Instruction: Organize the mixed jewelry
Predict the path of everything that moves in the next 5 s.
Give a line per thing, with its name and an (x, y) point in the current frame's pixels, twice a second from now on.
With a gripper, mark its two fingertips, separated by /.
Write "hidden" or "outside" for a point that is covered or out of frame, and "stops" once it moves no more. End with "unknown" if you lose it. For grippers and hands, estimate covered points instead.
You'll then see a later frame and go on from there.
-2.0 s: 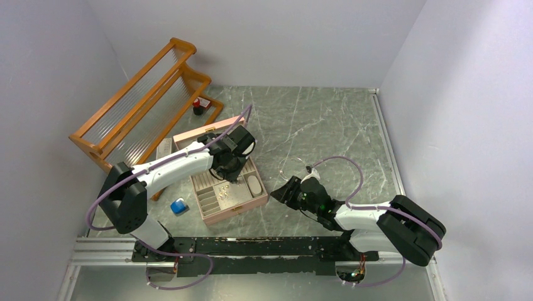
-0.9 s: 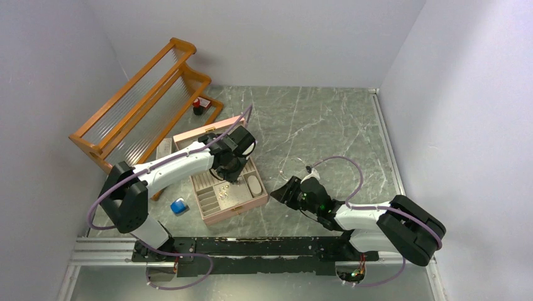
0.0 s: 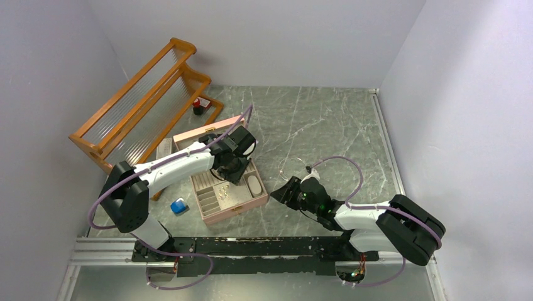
robot's left gripper: (232, 181)/(237, 184) (233, 182)/(238, 184) (234, 183)/(237, 184) (234, 182)/(237, 184) (233, 182)/(236, 184) (230, 161)/(241, 166) (225, 159)/(243, 167) (238, 164)/(251, 172) (246, 163)/(259, 170) stops
robot's right gripper: (271, 193)/(278, 197) (271, 193)/(278, 197) (271, 194)/(278, 197) (271, 193)/(278, 197) (271, 193)/(278, 197) (275, 174)/(283, 177) (301, 178)/(316, 183) (304, 184)/(317, 189) (305, 186)/(313, 188) (306, 187)/(309, 187) (301, 184)/(302, 184)

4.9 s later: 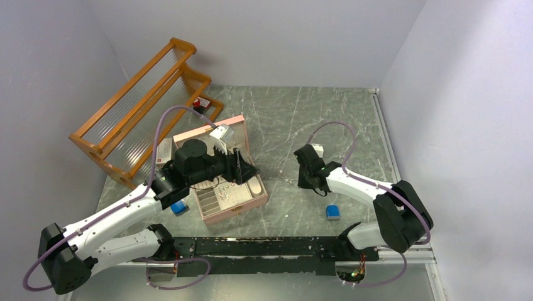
robot's left gripper: (248, 164)/(259, 170) (250, 165)/(261, 172) (250, 166)/(261, 172) (250, 166)/(261, 172) (251, 166)/(263, 172) (259, 152)/(270, 159) (269, 136)/(277, 145) (270, 142)/(277, 150) (272, 144)/(279, 154) (277, 144)/(283, 152) (281, 147)/(282, 147)
robot's right gripper: (302, 184)/(303, 184) (296, 185)/(303, 185) (299, 185)/(304, 186) (300, 184)/(302, 184) (295, 173)/(295, 174) (282, 151)/(283, 151) (279, 146)/(279, 147) (281, 144)/(280, 145) stops

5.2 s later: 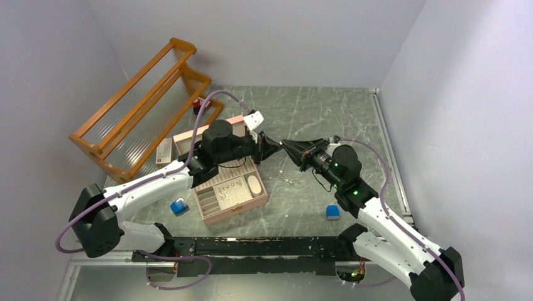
small pearl earring: (280, 142) (279, 141) (276, 146) (271, 154) (267, 161) (267, 165) (269, 165) (269, 165) (269, 165) (266, 166) (257, 169)
robot's left gripper: (282, 147)/(282, 147) (281, 147)/(281, 147) (279, 147)/(279, 147) (274, 158)/(274, 158) (266, 166)/(266, 166) (266, 171)/(266, 171) (267, 170)/(267, 170) (268, 169)/(268, 169) (268, 170)/(268, 170) (268, 170)/(268, 170) (264, 160)/(265, 171)
robot's right gripper: (282, 141)/(282, 142) (283, 140)/(282, 143) (285, 138)/(283, 149) (280, 135)/(288, 131) (276, 169)/(275, 151) (269, 170)/(266, 157) (269, 168)/(268, 162) (269, 168)/(268, 164) (269, 167)/(268, 164) (269, 166)/(268, 165) (268, 161)/(268, 160)

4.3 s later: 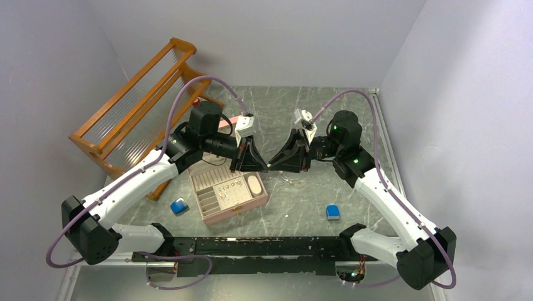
small pearl earring: (269, 165) (260, 168) (252, 172) (242, 176) (233, 185) (227, 190) stops
robot's left gripper: (268, 170)/(268, 170) (268, 167)/(267, 171) (240, 142)/(248, 159) (205, 137)/(223, 144) (199, 139)/(217, 143) stops
robot's right gripper: (269, 168)/(268, 164) (268, 164)/(268, 163) (265, 159)/(265, 158) (243, 174)/(244, 174) (232, 186)/(233, 186) (229, 189)/(230, 189) (229, 188)/(230, 188) (230, 189)/(231, 189) (229, 190)/(230, 190) (227, 188)/(233, 187) (230, 179)/(237, 178)

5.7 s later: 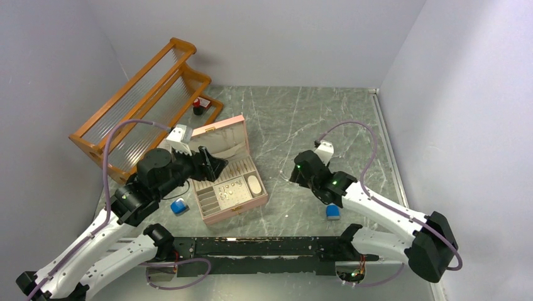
robot's right gripper: (293, 173)/(307, 177) (292, 180)/(303, 182) (291, 180)/(296, 181) (291, 179)/(295, 180) (291, 180)/(294, 181) (294, 182)/(296, 182) stops

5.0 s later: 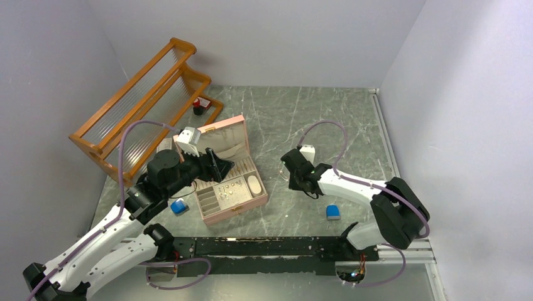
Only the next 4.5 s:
tiny metal earring: hidden hidden (262, 165) (257, 165) (257, 165) (256, 165) (244, 161) hidden hidden (233, 190)
robot's left gripper: (216, 157)/(233, 162) (223, 161)/(240, 165) (245, 166)/(253, 165) (254, 166)/(256, 164) (257, 165)/(258, 165) (256, 165)/(257, 165) (241, 158)/(242, 159) (228, 180)/(229, 180) (236, 185)/(238, 186) (234, 187)/(236, 187)
robot's right gripper: (295, 184)/(295, 184) (283, 169)/(283, 169) (265, 165)/(265, 165) (260, 164)/(260, 164) (259, 165)/(259, 165) (259, 165)/(260, 165) (266, 165)/(269, 167) (273, 188)/(277, 190) (269, 196)/(274, 197) (268, 197)/(273, 197)

